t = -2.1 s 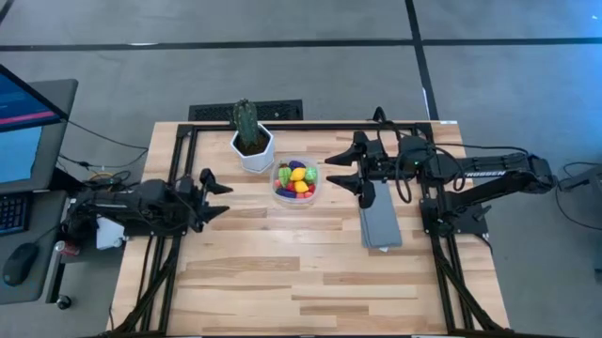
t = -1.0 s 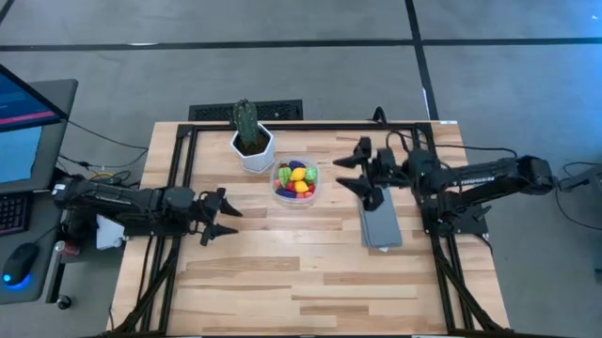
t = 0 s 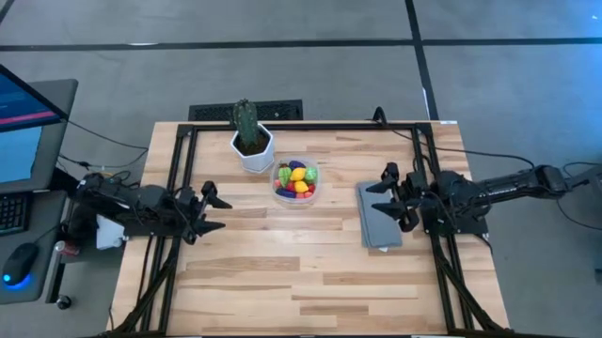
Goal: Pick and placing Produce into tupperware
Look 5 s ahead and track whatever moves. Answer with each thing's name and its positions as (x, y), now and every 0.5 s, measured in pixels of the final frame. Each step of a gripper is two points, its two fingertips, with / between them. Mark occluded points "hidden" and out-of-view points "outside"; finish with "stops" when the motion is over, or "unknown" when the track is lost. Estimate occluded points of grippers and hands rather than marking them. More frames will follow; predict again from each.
robot's left gripper: (232, 207)/(226, 224) (230, 206)/(223, 223) (230, 200)/(225, 217) (232, 203)/(228, 220) (233, 206)/(229, 224) (231, 204)/(227, 223) (230, 205)/(226, 225) (236, 202)/(232, 220) (241, 208)/(238, 225) (241, 207)/(238, 224) (238, 194)/(238, 213)
robot's right gripper: (372, 205)/(366, 188) (385, 205)/(379, 189) (383, 209)/(378, 195) (377, 201)/(375, 188) (375, 195)/(374, 183) stops

